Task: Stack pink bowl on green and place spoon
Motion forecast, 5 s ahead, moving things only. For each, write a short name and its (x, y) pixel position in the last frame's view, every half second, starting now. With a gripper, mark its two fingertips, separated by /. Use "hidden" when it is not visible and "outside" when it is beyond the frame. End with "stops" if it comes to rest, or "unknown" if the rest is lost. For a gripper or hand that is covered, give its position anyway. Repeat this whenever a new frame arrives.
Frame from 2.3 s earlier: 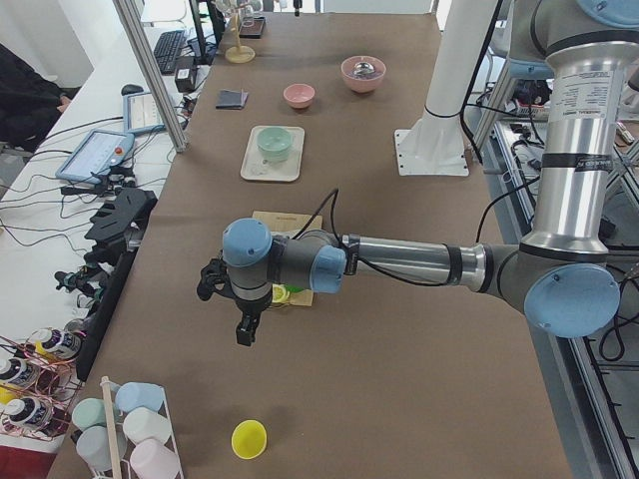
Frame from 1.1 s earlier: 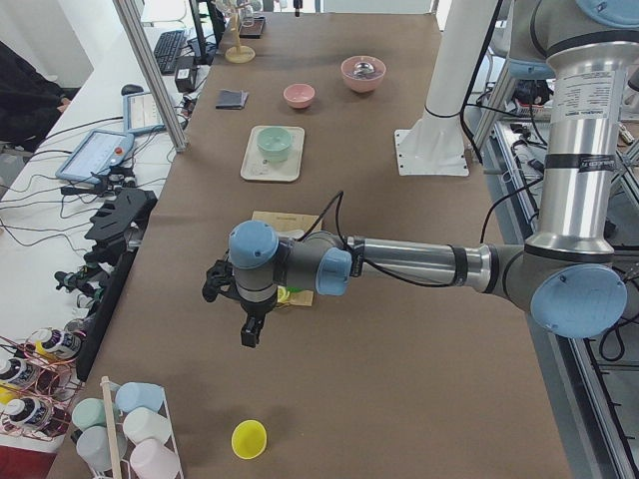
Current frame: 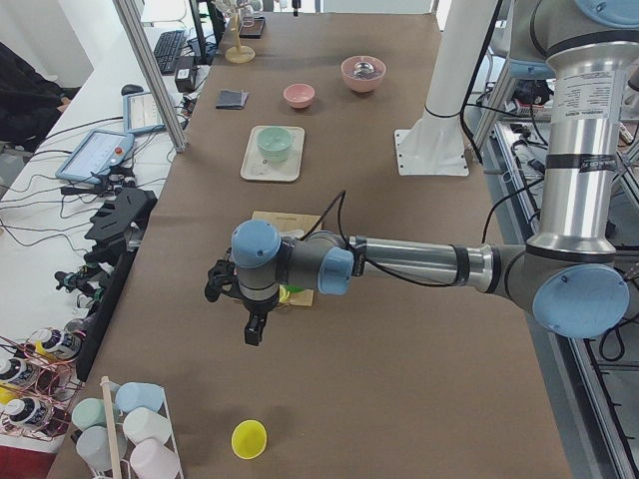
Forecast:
small pink bowl: (299, 96) (299, 96) (299, 96) (299, 96) (299, 96) (299, 96) (299, 96) (299, 95) (299, 95) (293, 91) (286, 87)
robot's left gripper: (258, 338)/(269, 304) (256, 336)/(266, 301) (247, 337)/(260, 303) (247, 345)/(258, 311) (245, 345)/(257, 310) (241, 329)/(252, 297) (237, 288)/(245, 259) (238, 261)/(245, 234) (243, 249)/(249, 223) (246, 247)/(252, 223) (256, 239)/(260, 217)
robot's right gripper: (297, 15)/(300, 7) (297, 15)/(300, 7) (297, 15)/(300, 7) (295, 18)/(297, 11) (291, 43)/(294, 36) (294, 76)/(297, 68) (296, 87)/(300, 79) (300, 90)/(302, 84) (301, 87)/(301, 87) (296, 83)/(296, 82) (287, 78)/(287, 78)

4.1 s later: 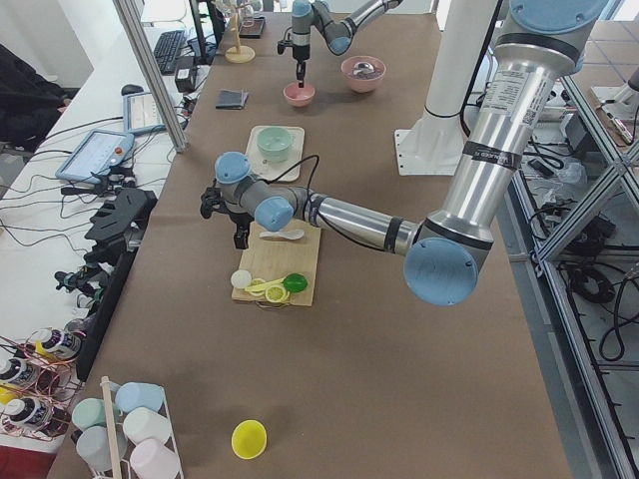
small pink bowl: (299, 95) (291, 91) (284, 86) (278, 83) (277, 82) (275, 82) (274, 82) (274, 82) hidden hidden hidden
white spoon: (284, 235) (284, 235) (284, 235) (284, 235) (284, 235) (284, 235) (285, 235) (285, 227) (282, 211) (280, 195) (279, 191)
robot's left gripper: (245, 247)/(251, 222) (247, 246)/(253, 223) (258, 239)/(261, 217) (263, 239)/(266, 222) (271, 240)/(272, 229) (274, 239)/(275, 230) (277, 240)/(278, 235) (280, 229)/(280, 225) (275, 201)/(276, 197) (272, 194)/(272, 189) (270, 196)/(271, 192)
robot's right gripper: (301, 86)/(301, 86) (294, 81)/(294, 81) (286, 77)/(286, 77) (281, 75)/(281, 75) (280, 75)/(280, 75) (278, 75)/(279, 75) (278, 76)/(278, 75) (277, 75)/(277, 75) (266, 88)/(266, 88) (265, 113)/(266, 113) (271, 121)/(272, 121)

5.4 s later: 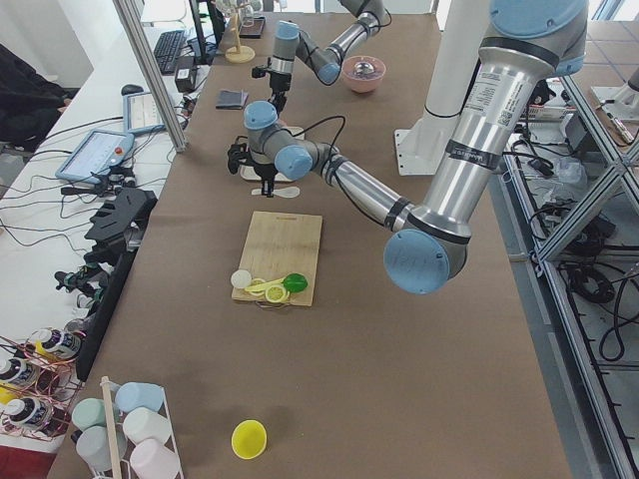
white spoon: (278, 192) (276, 189) (275, 186) (272, 178) (265, 145) (264, 124) (269, 116) hidden hidden hidden (271, 144)
robot's left gripper: (270, 197)/(270, 193) (269, 198)/(270, 194) (269, 197)/(269, 193) (264, 180)/(264, 176) (254, 138)/(254, 134) (254, 129)/(255, 125) (260, 122)/(261, 119) (258, 123)/(263, 108) (251, 150)/(258, 129) (229, 199)/(240, 177) (238, 297)/(249, 268)
robot's right gripper: (272, 123)/(272, 123) (272, 124)/(274, 123) (271, 123)/(277, 119) (266, 110)/(275, 107) (266, 83)/(273, 80) (265, 58)/(270, 56) (268, 48)/(272, 46) (271, 43)/(275, 40) (278, 29)/(279, 23) (291, 16)/(292, 6) (296, 13)/(297, 4)

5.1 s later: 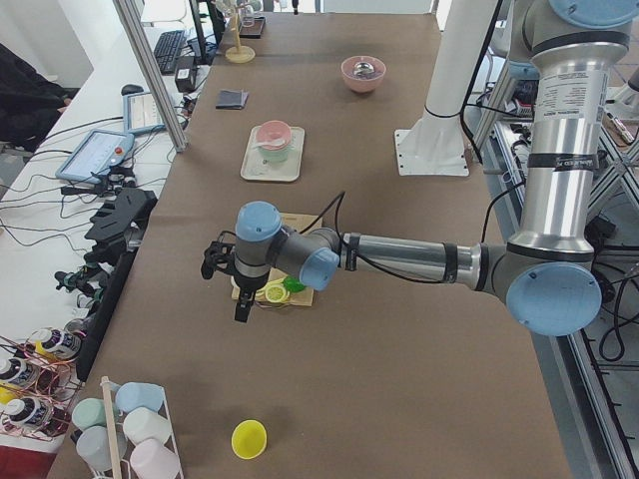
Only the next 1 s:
robot's left gripper: (242, 317)/(252, 286) (253, 346)/(261, 312) (264, 347)/(271, 312)
robot's right gripper: (298, 13)/(299, 4) (306, 11)/(308, 3) (314, 12)/(316, 5)

